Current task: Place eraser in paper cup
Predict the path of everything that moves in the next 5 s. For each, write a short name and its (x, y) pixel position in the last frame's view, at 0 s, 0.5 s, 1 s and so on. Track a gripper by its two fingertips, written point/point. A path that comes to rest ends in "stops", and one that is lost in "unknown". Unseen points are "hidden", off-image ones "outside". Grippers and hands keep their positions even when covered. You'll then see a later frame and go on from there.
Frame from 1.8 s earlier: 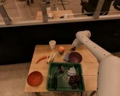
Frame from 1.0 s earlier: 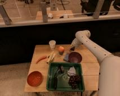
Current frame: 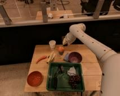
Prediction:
black eraser: (64, 41) (58, 42) (56, 43) (55, 43) (54, 43) (54, 42) (55, 41) (56, 41) (55, 40) (55, 40) (54, 41)
robot's right gripper: (66, 45)/(65, 45) (60, 45)/(59, 45) (58, 46)/(57, 46) (57, 46)/(57, 46) (56, 46)/(56, 46) (56, 45)/(55, 46) (58, 44)/(57, 44) (58, 44)/(57, 44) (57, 43)/(57, 43) (56, 44)/(55, 43) (55, 44)/(54, 44)

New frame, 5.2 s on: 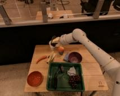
black eraser: (54, 41) (55, 43) (56, 42) (57, 42) (57, 41) (55, 39) (53, 38) (52, 39) stops
robot's right gripper: (54, 44)/(54, 44) (54, 43)/(54, 43) (55, 43)/(55, 43) (57, 42)/(57, 42) (56, 41)/(56, 40) (54, 38)/(54, 37) (52, 38)/(53, 37) (51, 39)/(52, 38) (51, 39)/(51, 38) (51, 39)/(52, 39) (50, 42)/(53, 36)

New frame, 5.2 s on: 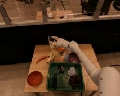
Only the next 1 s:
black eraser: (52, 39) (52, 41) (52, 43)

